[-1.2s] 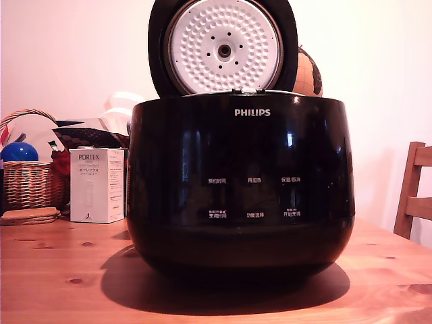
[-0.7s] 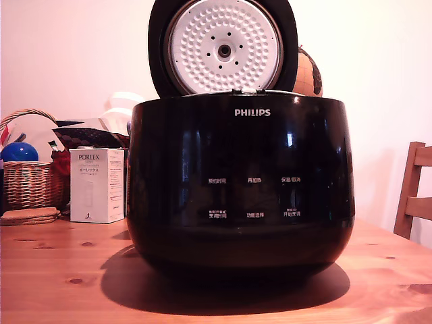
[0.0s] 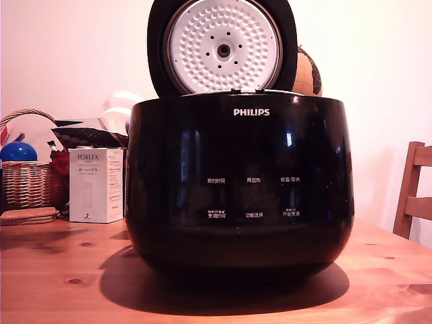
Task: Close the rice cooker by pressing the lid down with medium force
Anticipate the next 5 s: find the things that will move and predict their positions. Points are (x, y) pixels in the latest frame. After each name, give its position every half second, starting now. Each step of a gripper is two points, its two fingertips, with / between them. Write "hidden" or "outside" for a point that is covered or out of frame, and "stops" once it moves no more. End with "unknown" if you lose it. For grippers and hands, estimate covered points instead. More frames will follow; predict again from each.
black rice cooker lid: (223, 42) (220, 41) (218, 40) (220, 40) (222, 40) (224, 40) (227, 40) (230, 41) (231, 42) (233, 43) (235, 45)
black robot gripper: outside outside outside outside outside (214, 48)/(207, 55) (210, 51)/(203, 57) (218, 27)/(211, 34) (221, 20)/(215, 26) stops

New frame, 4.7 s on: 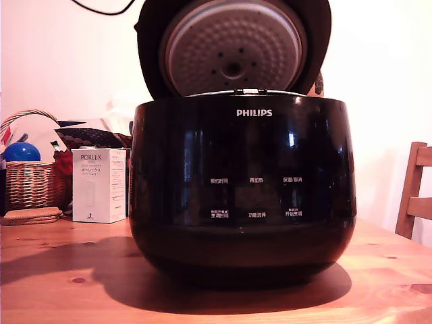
black rice cooker lid: (234, 44) (236, 45) (238, 49) (240, 52) (241, 56) (241, 65) (240, 71) (241, 72) (250, 76) (247, 75) (246, 75)
black robot gripper: (223, 17)/(216, 24) (223, 17)/(216, 24) (223, 20)/(216, 27) (221, 22)/(214, 28) (220, 26)/(213, 30) (223, 37)/(213, 39) (225, 44)/(209, 45) (223, 43)/(208, 46) (235, 48)/(220, 51) (226, 43)/(211, 47) outside

